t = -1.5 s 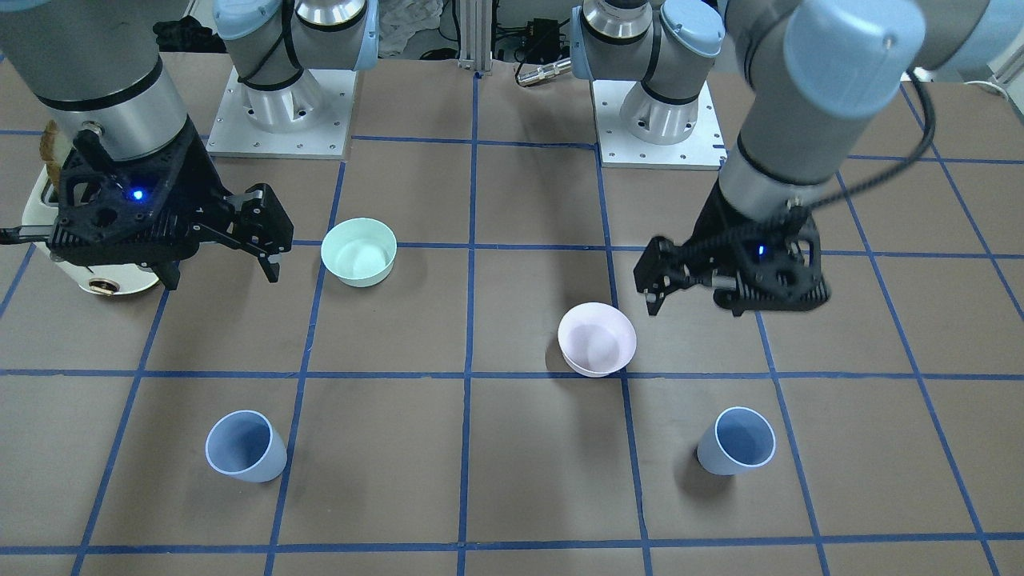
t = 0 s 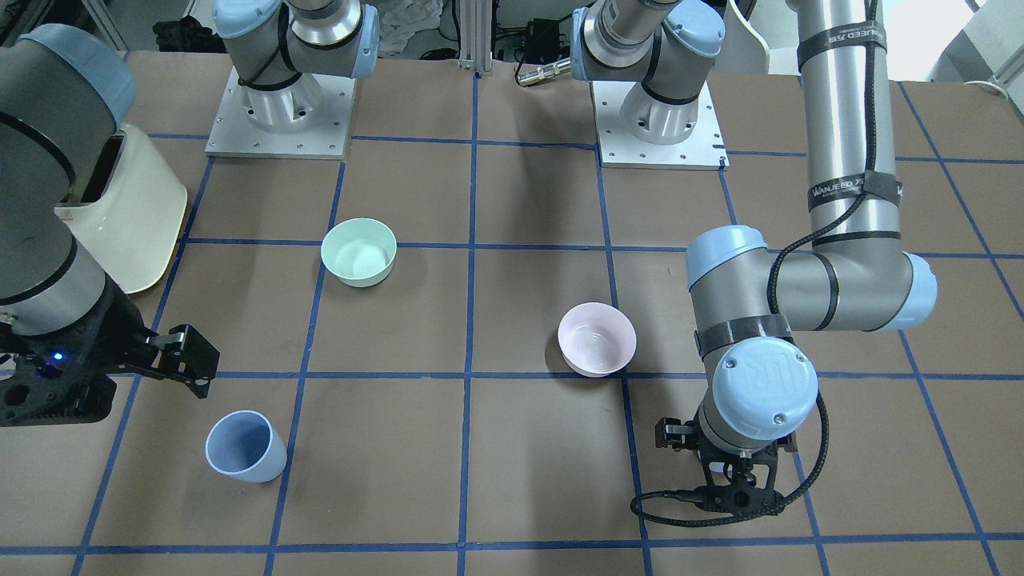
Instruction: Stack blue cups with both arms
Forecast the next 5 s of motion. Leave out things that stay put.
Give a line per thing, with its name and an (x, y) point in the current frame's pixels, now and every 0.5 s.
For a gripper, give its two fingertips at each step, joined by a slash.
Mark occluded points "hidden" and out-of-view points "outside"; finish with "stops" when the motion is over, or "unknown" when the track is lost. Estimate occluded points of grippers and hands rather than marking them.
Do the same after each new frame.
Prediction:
blue cup: (736, 442) (736, 442) (736, 442) (736, 442) (736, 442) (736, 442) (736, 442) (656, 427) (567, 405) (479, 375) (460, 369)
robot's left gripper: (743, 446)/(676, 444) (747, 449)/(678, 447) (748, 450)/(680, 448) (749, 450)/(680, 448) (748, 449)/(679, 447) (732, 446)/(680, 443) (708, 443)/(704, 442) (660, 431)/(657, 431) (511, 407)/(508, 407) (439, 361)/(434, 361) (461, 351)/(412, 350)
robot's right gripper: (202, 390)/(115, 395) (193, 398)/(103, 403) (196, 414)/(109, 418) (197, 415)/(110, 419) (197, 415)/(110, 419) (201, 415)/(115, 419) (215, 438)/(134, 443) (238, 450)/(164, 455) (247, 446)/(177, 451) (236, 451)/(182, 455) (215, 454)/(206, 455)

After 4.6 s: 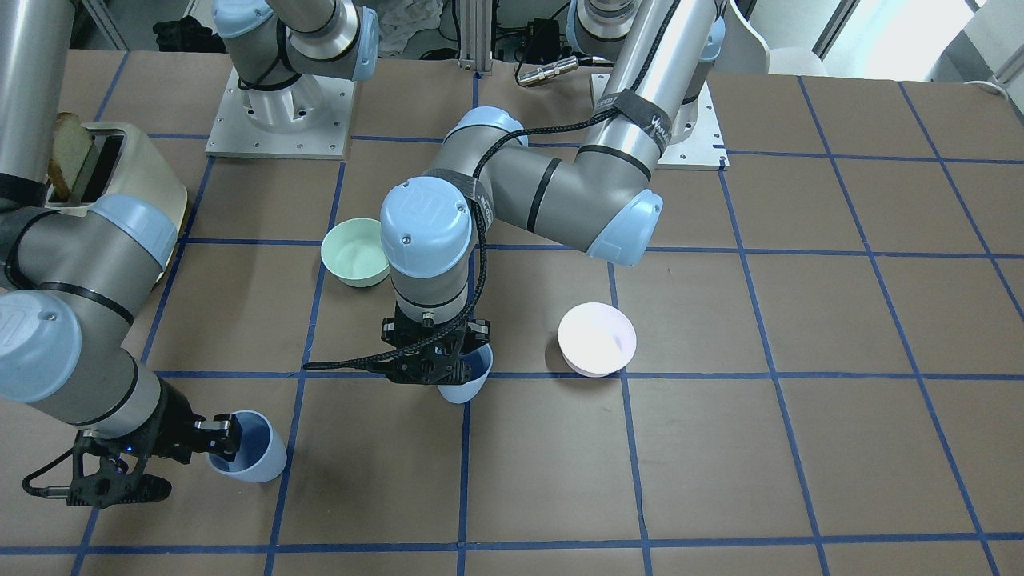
blue cup: (246, 446) (253, 439) (259, 431) (296, 412) (364, 380) (432, 348) (451, 339) (452, 342) (452, 346) stops
robot's left gripper: (441, 357)/(430, 357) (466, 348)/(410, 347) (522, 266)/(446, 268) (595, 184)/(520, 187) (690, 220)/(611, 215) (727, 222)/(648, 215) (726, 217)/(647, 210) (727, 206)/(649, 204) stops
robot's right gripper: (233, 452)/(187, 455) (213, 454)/(207, 455) (212, 450)/(208, 451) (290, 391)/(286, 391) (397, 342)/(393, 342) (418, 331)/(414, 331) (419, 332)/(415, 332) (422, 335)/(417, 334) (431, 340)/(404, 338) (354, 339)/(274, 338) (235, 261)/(144, 266)

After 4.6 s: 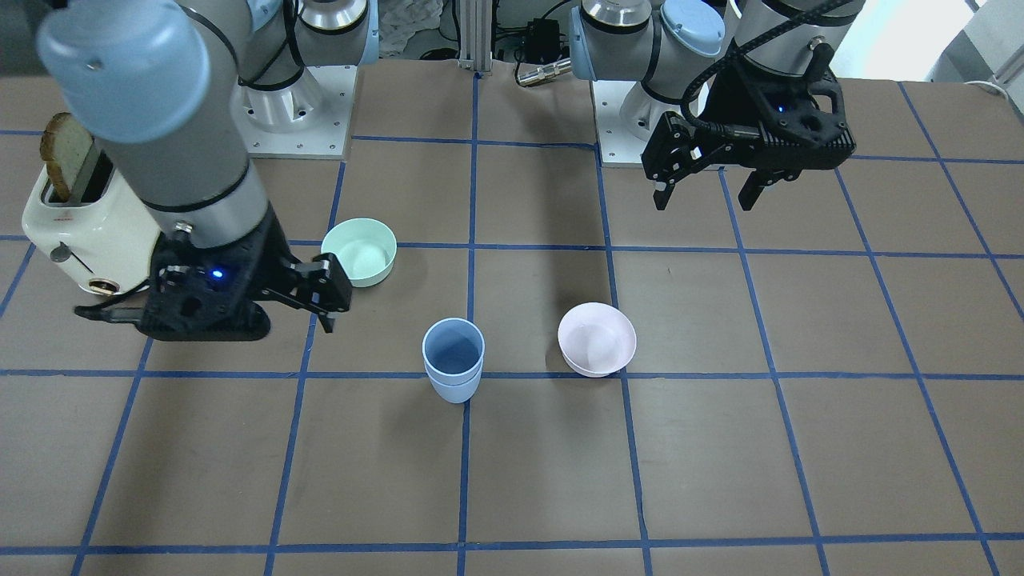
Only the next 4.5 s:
robot's right gripper: (327, 324)/(242, 325) (230, 254)/(138, 258) (235, 246)/(143, 252) (244, 239)/(151, 245) (247, 243)/(153, 249) (252, 249)/(159, 257) stops

